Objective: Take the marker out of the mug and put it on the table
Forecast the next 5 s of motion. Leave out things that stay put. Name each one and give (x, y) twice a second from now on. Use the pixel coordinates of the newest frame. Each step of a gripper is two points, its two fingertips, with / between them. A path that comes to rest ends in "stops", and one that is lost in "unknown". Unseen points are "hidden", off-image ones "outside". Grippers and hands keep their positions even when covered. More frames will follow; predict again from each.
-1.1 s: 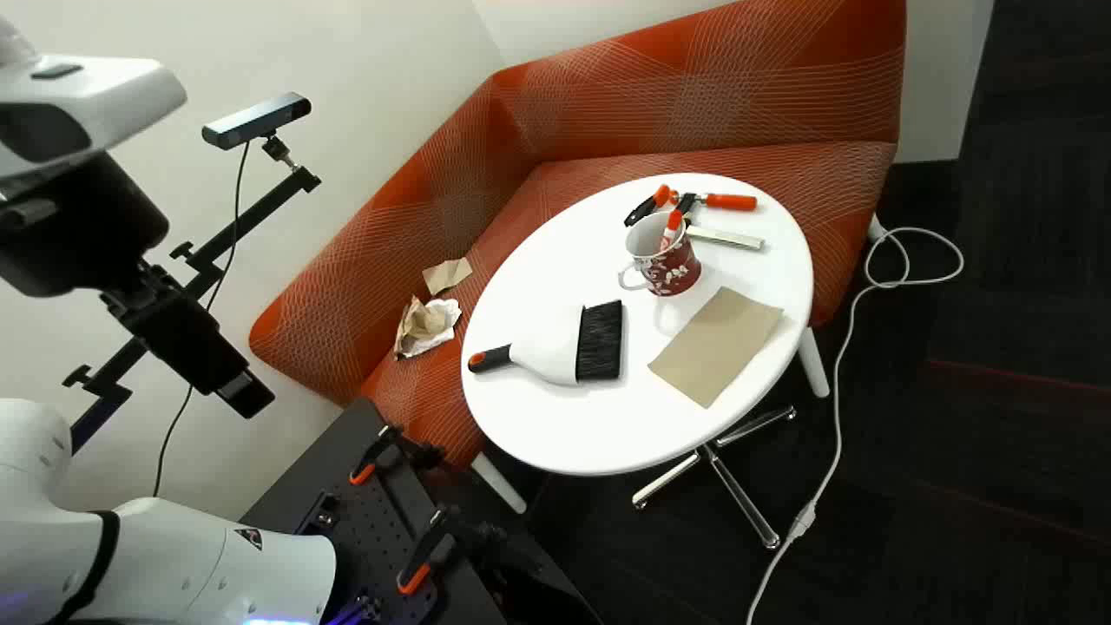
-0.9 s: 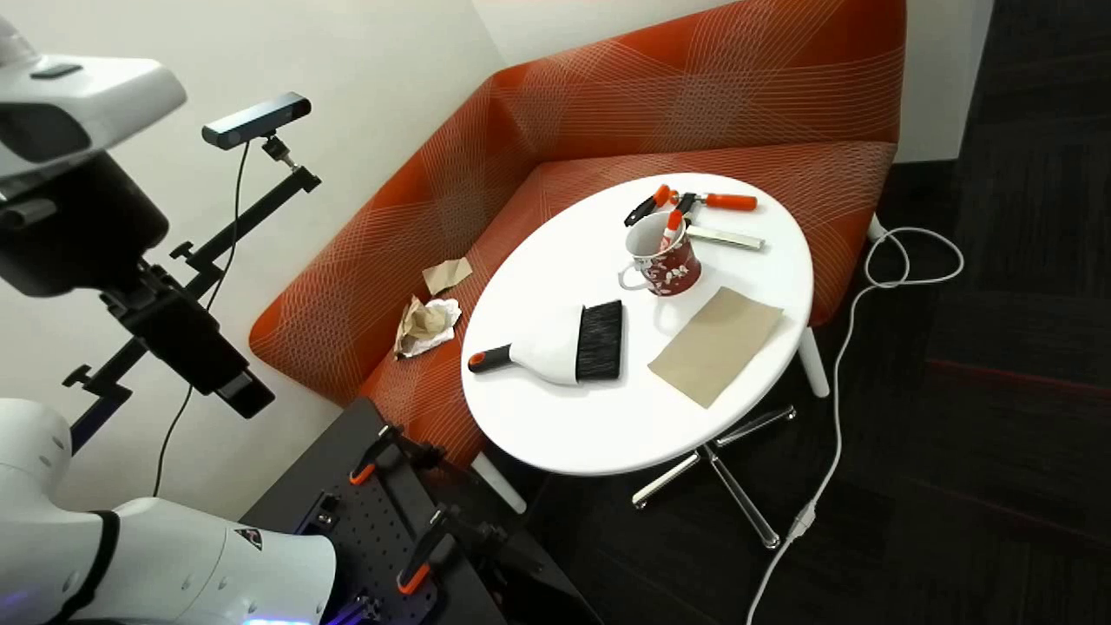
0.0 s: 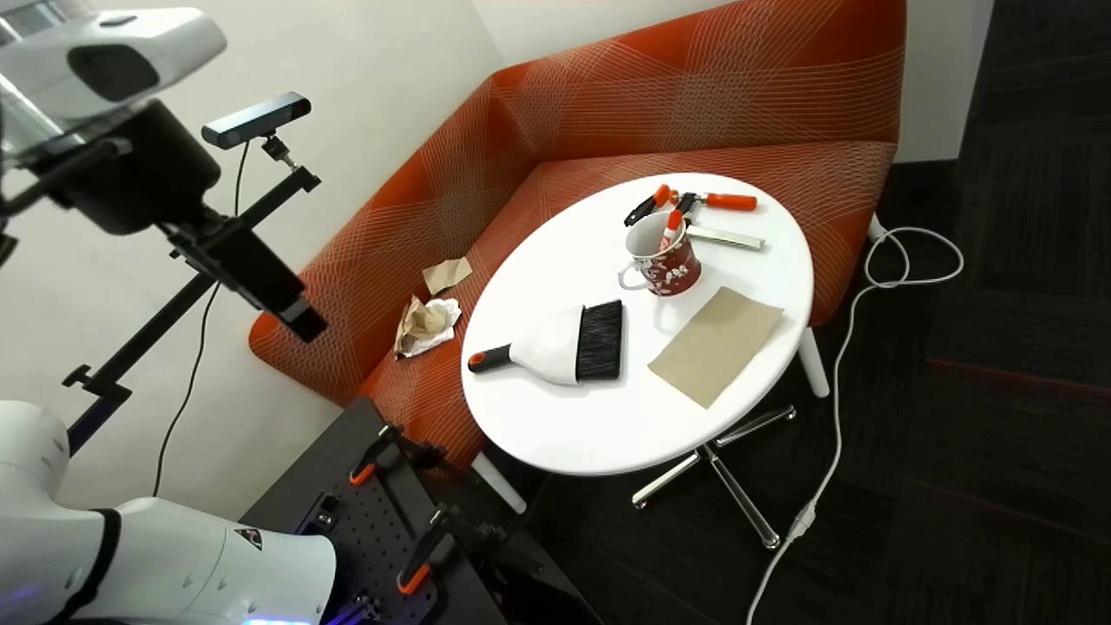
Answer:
gripper: (319, 332)/(273, 304) (450, 228)/(404, 213) (556, 190)/(517, 174) (626, 203)/(590, 180) (643, 222)/(610, 197) (642, 226)/(609, 201) (639, 236)/(619, 217) (653, 237)/(638, 222) (664, 240)/(653, 229) (675, 245)/(665, 235) (673, 244)/(668, 239)

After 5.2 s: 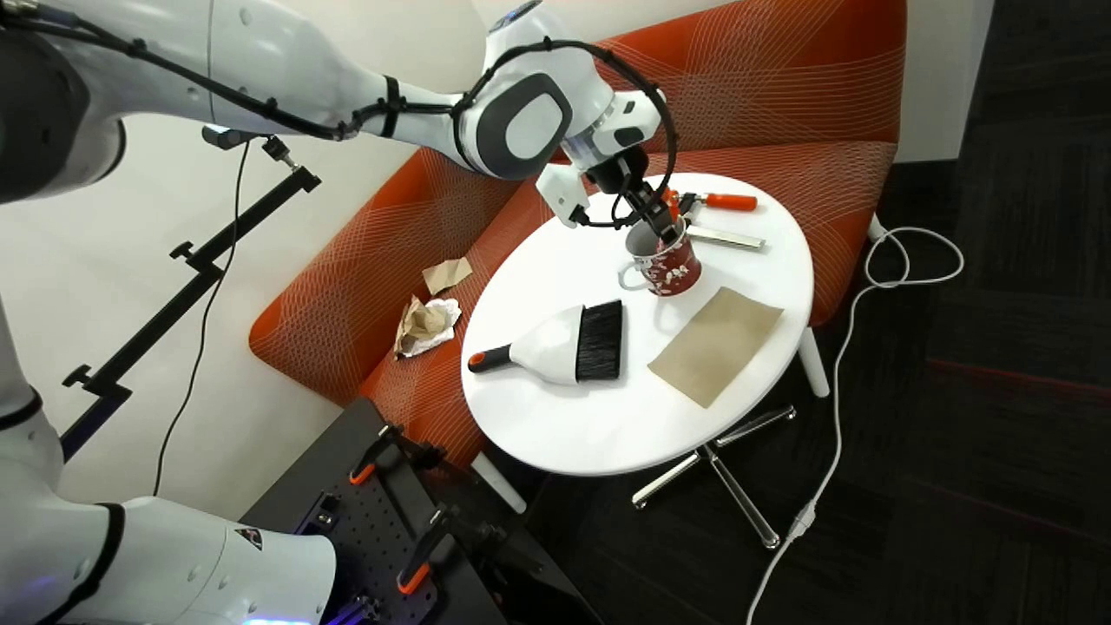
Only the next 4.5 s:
orange and white marker: (670, 231) (640, 211) (609, 192) (589, 200) (574, 226) (560, 252) (566, 262) (573, 267) (588, 273) (590, 274)
gripper: (672, 239)/(667, 234) (663, 200)/(657, 196) (626, 176)/(620, 173) (573, 193)/(567, 191) (546, 232)/(539, 231) (561, 247)/(554, 248) (576, 257)/(568, 258) (582, 258)/(573, 259) (588, 257)/(568, 259) (596, 251)/(556, 256)

